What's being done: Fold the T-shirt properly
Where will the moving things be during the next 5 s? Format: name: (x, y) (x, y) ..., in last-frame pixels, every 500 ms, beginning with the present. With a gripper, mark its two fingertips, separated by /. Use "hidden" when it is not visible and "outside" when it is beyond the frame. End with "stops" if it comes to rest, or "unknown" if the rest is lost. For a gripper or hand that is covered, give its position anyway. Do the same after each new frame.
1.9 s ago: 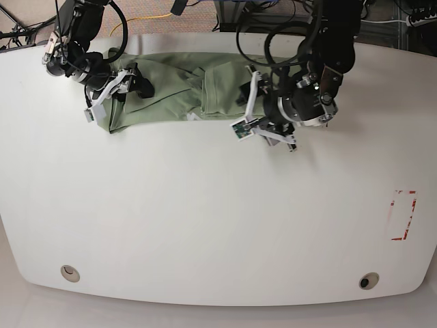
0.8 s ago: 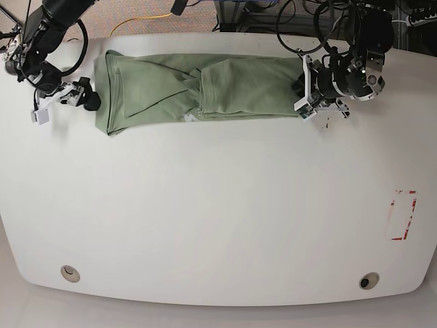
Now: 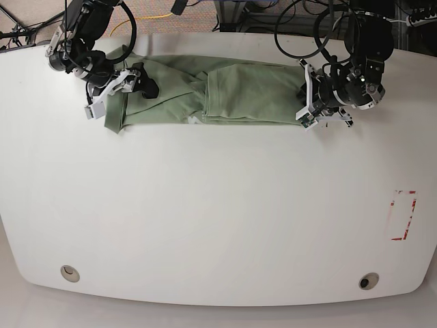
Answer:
green T-shirt: (204, 93) (183, 107) (141, 128) (146, 132) (150, 135) (150, 136) (150, 136) (169, 134) (174, 135) stops
robot's left gripper: (302, 108)/(298, 103) (267, 122)/(263, 118) (205, 141)/(201, 137) (190, 140)/(186, 136) (202, 160)/(193, 152) (239, 187)/(229, 179) (282, 166)/(272, 159) (282, 156)/(272, 149) (262, 144)/(253, 136) (270, 143)/(261, 135) (272, 138)/(263, 130)
robot's right gripper: (153, 97)/(130, 98) (128, 108)/(126, 108) (101, 137)/(99, 138) (139, 146)/(132, 149) (179, 140)/(155, 155) (148, 147)/(125, 160) (105, 151)/(96, 153) (148, 144)/(140, 147) (155, 151)/(146, 155) (202, 118)/(181, 137) (217, 96)/(201, 121)

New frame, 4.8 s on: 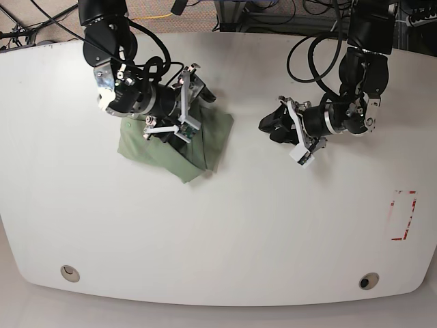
green T-shirt: (175, 136) (175, 135) (175, 133) (176, 133) (177, 133) (184, 130) (192, 128) (196, 134) (206, 144) (210, 149) (211, 151)
robot's left gripper: (271, 143)/(262, 135) (272, 134)/(263, 126) (272, 133)/(263, 125) (272, 133)/(263, 125) (272, 134)/(263, 126) (276, 133)/(267, 124) (277, 129)/(268, 120) (276, 125)/(267, 116) (276, 125)/(267, 116) (270, 119)/(262, 110) (236, 133)/(227, 124)
robot's right gripper: (212, 104)/(193, 127) (208, 92)/(194, 117) (199, 91)/(192, 108) (199, 92)/(197, 96) (201, 99)/(201, 100) (235, 119)/(235, 120) (250, 130)/(250, 131) (252, 156)/(251, 157) (260, 178)/(259, 179) (255, 194)/(254, 195) (256, 194)/(256, 195)

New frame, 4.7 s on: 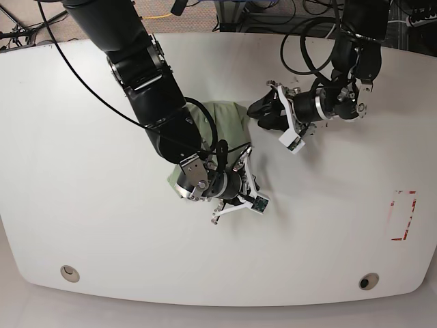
robot's left gripper: (259, 130)/(250, 121) (226, 131)/(217, 122) (221, 120)/(213, 111) (232, 123)/(224, 113) (275, 161)/(264, 153) (274, 178)/(263, 170) (240, 179)/(229, 171) (252, 171)/(240, 162) (223, 168)/(210, 158) (202, 158)/(187, 149) (220, 145)/(207, 138)
robot's right gripper: (255, 193)/(255, 194) (254, 202)/(253, 203) (260, 213)/(259, 214) (261, 213)/(258, 219) (217, 214)/(202, 228) (181, 171)/(165, 180) (171, 148)/(166, 151) (184, 139)/(179, 142) (172, 143)/(160, 150) (140, 147)/(118, 153) (116, 138)/(97, 141)

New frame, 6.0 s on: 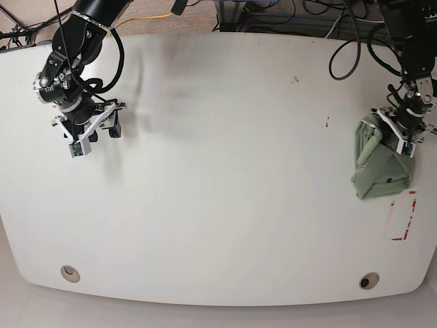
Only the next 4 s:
green T-shirt: (382, 159) (413, 136) (425, 127) stops
robot's left gripper: (396, 144)/(383, 140) (436, 128)/(425, 123) outside (370, 168)/(356, 163) (340, 129)/(324, 128) (329, 27)/(313, 25) outside outside (316, 7)/(304, 7)
robot's right gripper: (116, 139)/(97, 141) (117, 138)/(98, 141) (116, 134)/(96, 138) (136, 142)/(116, 149) (139, 105)/(124, 109) (142, 37)/(127, 40) outside outside (166, 8)/(154, 7)

